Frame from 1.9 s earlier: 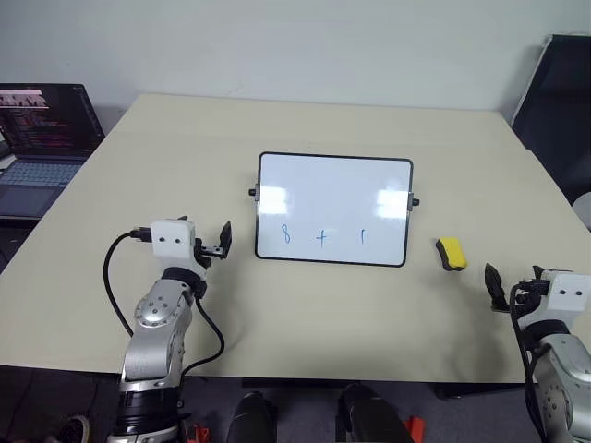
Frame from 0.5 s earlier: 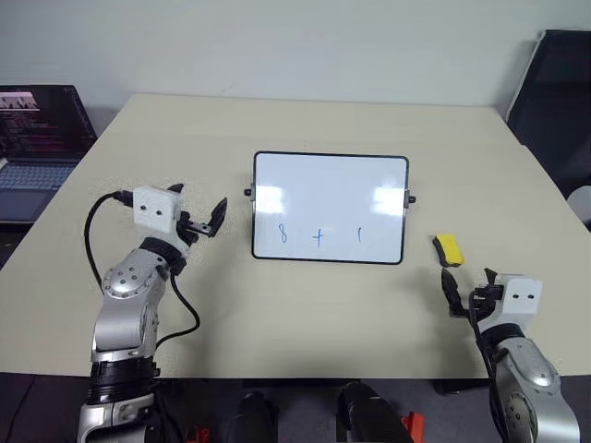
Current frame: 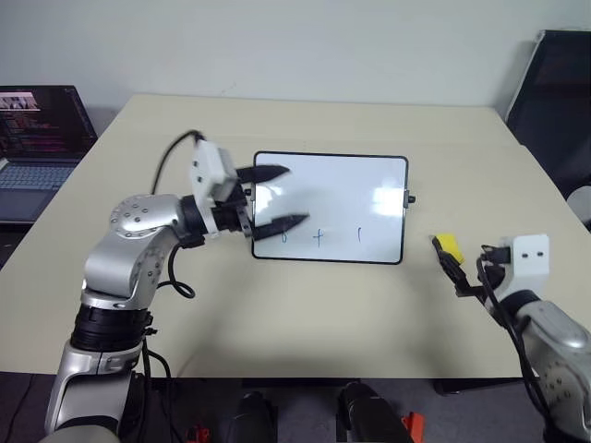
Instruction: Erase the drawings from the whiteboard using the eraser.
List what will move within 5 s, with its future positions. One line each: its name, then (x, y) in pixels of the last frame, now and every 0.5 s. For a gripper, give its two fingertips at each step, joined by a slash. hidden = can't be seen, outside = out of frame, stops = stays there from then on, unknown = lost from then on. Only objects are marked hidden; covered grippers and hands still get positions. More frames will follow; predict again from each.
yellow and black eraser: (449, 251) (449, 251) (452, 248) (436, 252) (404, 246) (371, 249) (374, 236) (376, 225) (366, 257) (361, 267) (358, 257)
left gripper: (290, 170)/(309, 215) (319, 193)/(326, 243) (309, 201)/(317, 249) (284, 226)/(296, 268) (282, 231)/(294, 274) (285, 234)/(295, 278) (279, 242)/(288, 284) (271, 246)/(282, 287) (247, 248)/(268, 282) (237, 249)/(262, 281) (240, 247)/(264, 280)
right gripper: (433, 239)/(482, 246) (434, 240)/(469, 234) (437, 240)/(461, 234) (419, 246)/(445, 244) (391, 245)/(411, 238) (363, 253)/(376, 241) (364, 240)/(378, 228) (362, 227)/(381, 216) (349, 259)/(370, 248) (344, 270)/(363, 259) (343, 262)/(360, 248)

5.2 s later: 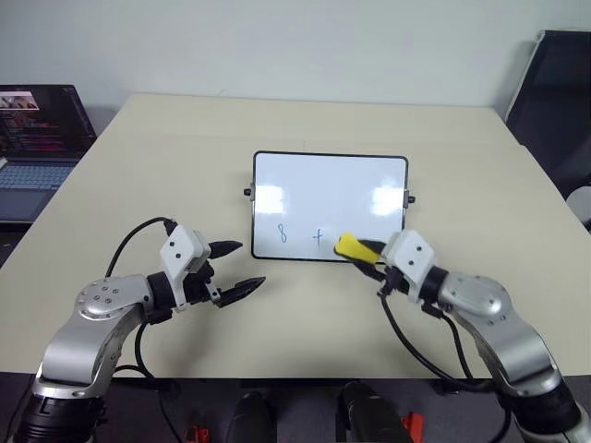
yellow and black eraser: (356, 249) (329, 235) (330, 247) (333, 238) (333, 222) (342, 242) (342, 261) (326, 241) (300, 230) (285, 229) (290, 221)
left gripper: (243, 245)/(266, 278) (248, 248)/(268, 283) (251, 249)/(271, 284) (251, 249)/(270, 284) (246, 250)/(266, 284) (215, 241)/(242, 269) (213, 235)/(242, 262) (221, 236)/(248, 265) (220, 243)/(245, 273) (216, 248)/(240, 277) (217, 248)/(242, 277)
right gripper: (343, 255)/(358, 240) (322, 242)/(329, 225) (324, 256)/(326, 237) (327, 246)/(331, 228) (327, 230)/(332, 212) (327, 247)/(344, 232) (324, 266)/(343, 252) (313, 247)/(328, 231) (293, 238)/(302, 221) (281, 238)/(285, 220) (286, 230)/(289, 211)

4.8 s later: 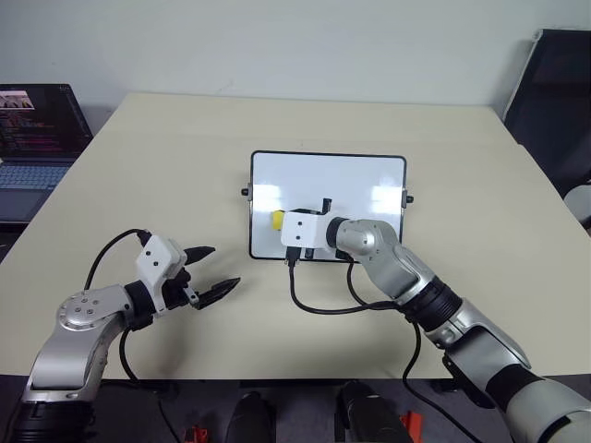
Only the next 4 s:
yellow and black eraser: (287, 221) (294, 221) (310, 221) (432, 210) (464, 246) stops
left gripper: (216, 249)/(241, 278) (218, 247)/(243, 277) (229, 252)/(251, 283) (295, 218)/(310, 259) (379, 209)/(384, 255) (393, 224)/(394, 272) (380, 230)/(385, 274) (247, 182)/(286, 201) (172, 253)/(218, 254)
right gripper: (284, 230)/(286, 211) (290, 231)/(292, 211) (306, 230)/(312, 212) (414, 206)/(442, 204) (448, 238)/(474, 233) (446, 237)/(474, 232) (441, 238)/(481, 233) (431, 258)/(480, 258) (460, 266)/(504, 268)

